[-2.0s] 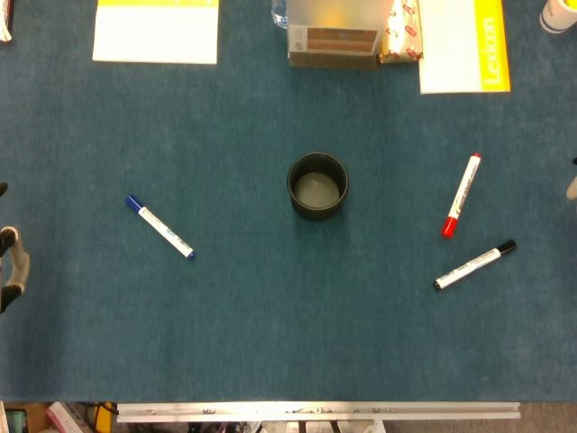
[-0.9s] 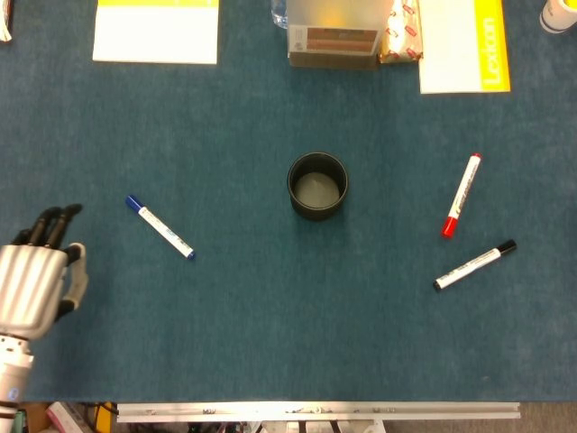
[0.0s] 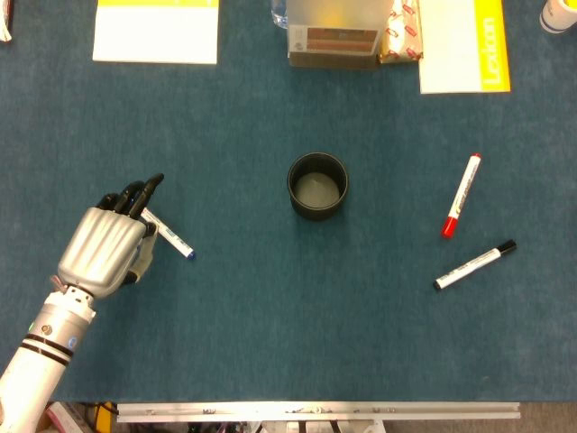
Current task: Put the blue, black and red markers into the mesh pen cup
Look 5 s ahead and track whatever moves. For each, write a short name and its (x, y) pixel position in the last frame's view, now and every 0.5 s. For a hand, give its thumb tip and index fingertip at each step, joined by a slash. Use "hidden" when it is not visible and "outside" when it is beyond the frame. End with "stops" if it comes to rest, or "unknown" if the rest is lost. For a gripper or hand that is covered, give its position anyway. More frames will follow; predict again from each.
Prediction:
blue-capped marker: (160, 227) (160, 227) (160, 227) (160, 227) (160, 227) (160, 227) (160, 228) (159, 229) (156, 232) (158, 234) (166, 216)
left robot hand: (149, 253)/(151, 244) (158, 266)/(181, 206) (169, 258)/(194, 211) (174, 253)/(197, 217) (172, 251)/(192, 222) (170, 250)/(186, 226) (168, 250)/(182, 230) (166, 249)/(178, 233) (165, 250)/(174, 238) (169, 249)/(176, 240) (176, 229)/(181, 219)

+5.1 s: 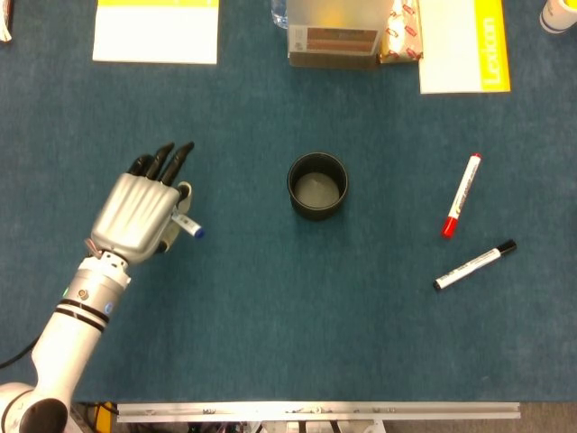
blue-capped marker: (168, 212) (192, 186) (246, 175) (280, 166) (320, 172) (339, 180) (334, 184) (323, 182) (308, 194) stops
left robot hand: (178, 224)/(182, 214) (204, 194)/(204, 182) (256, 182)/(256, 169) (288, 171)/(288, 158) (328, 177)/(328, 163) (346, 184)/(347, 169) (339, 191)/(344, 167) (304, 206)/(312, 153) (212, 218)/(224, 170) (91, 242)/(99, 202) (20, 248)/(20, 212)
right robot hand: outside outside outside outside outside outside outside outside outside (549, 239)/(543, 210) (518, 261)/(503, 231)

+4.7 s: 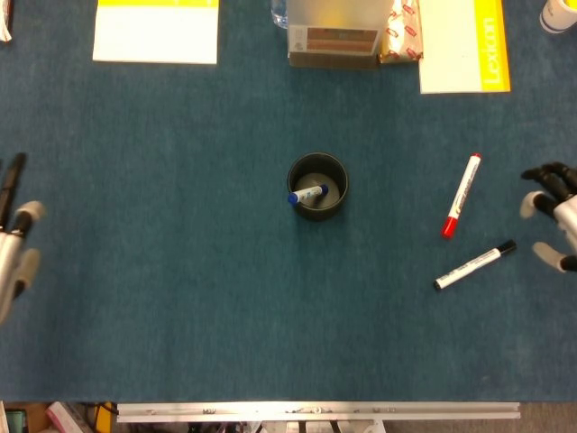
left robot hand: (35, 252)/(40, 215) (10, 246)/(7, 210) outside outside outside outside outside outside outside outside outside
right robot hand: (535, 246)/(525, 215) (508, 271)/(489, 242) (498, 279)/(470, 246) (488, 286)/(452, 250) (475, 291)/(441, 259) (465, 293)/(438, 268) (461, 290)/(437, 269) (457, 288)/(435, 269) (456, 288)/(436, 271) (455, 288)/(440, 275) (452, 288)/(443, 279)

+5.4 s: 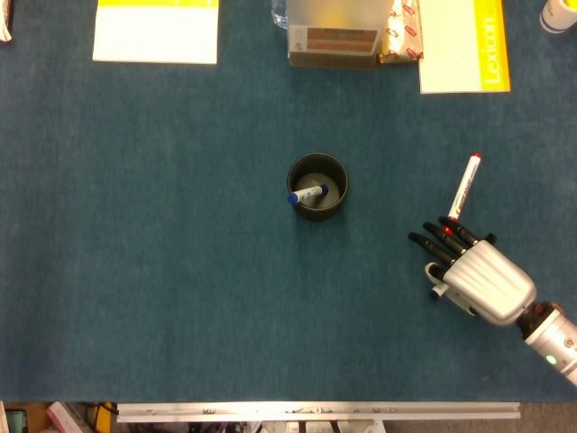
black-capped marker: (463, 266) (434, 258) (387, 245) (349, 232) (336, 216) (322, 205) (319, 198) (318, 194) (323, 184) (329, 179) (329, 179)
right robot hand: (445, 290)/(436, 282) (420, 281)/(412, 272) (380, 270)/(373, 259) (347, 253)/(341, 241) (336, 235)/(330, 223) (321, 224)/(316, 210) (321, 214)/(316, 199) (325, 223)/(317, 159) (342, 232)/(314, 151) (389, 232)/(345, 175) (444, 233)/(397, 196)

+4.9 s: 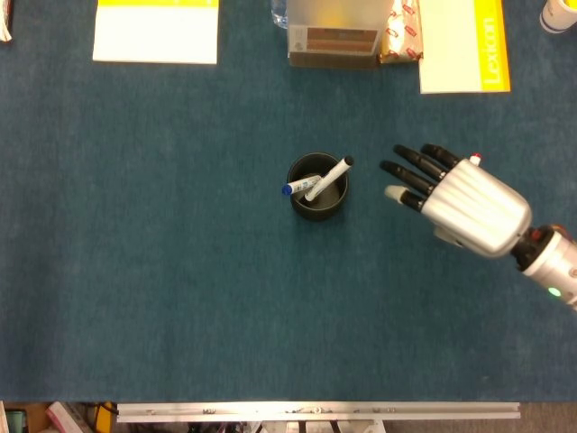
right robot hand: (435, 231)/(387, 192) (477, 240)/(440, 211) (483, 242)/(454, 216) (473, 245)/(445, 224) (463, 240)/(434, 226) (465, 238)/(437, 226) (465, 239)/(432, 225) (466, 238)/(433, 222) (465, 236)/(432, 221) (462, 235)/(432, 222) (459, 233)/(435, 224)

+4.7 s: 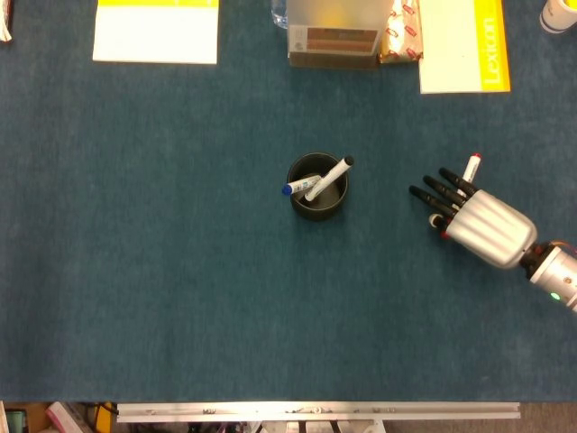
red-capped marker: (462, 196) (465, 196) (466, 197) (454, 199) (427, 194) (396, 186) (346, 193) (335, 188) (334, 194) (332, 188) (331, 185)
right robot hand: (460, 234)/(434, 224) (458, 232)/(437, 225) (456, 231)/(439, 225) (444, 233)/(431, 224) (420, 229)/(411, 217) (391, 217)/(386, 202) (348, 216)/(344, 199) (342, 206)/(340, 189) (350, 206)/(348, 188) (372, 222)/(353, 150) (447, 223)/(404, 148)

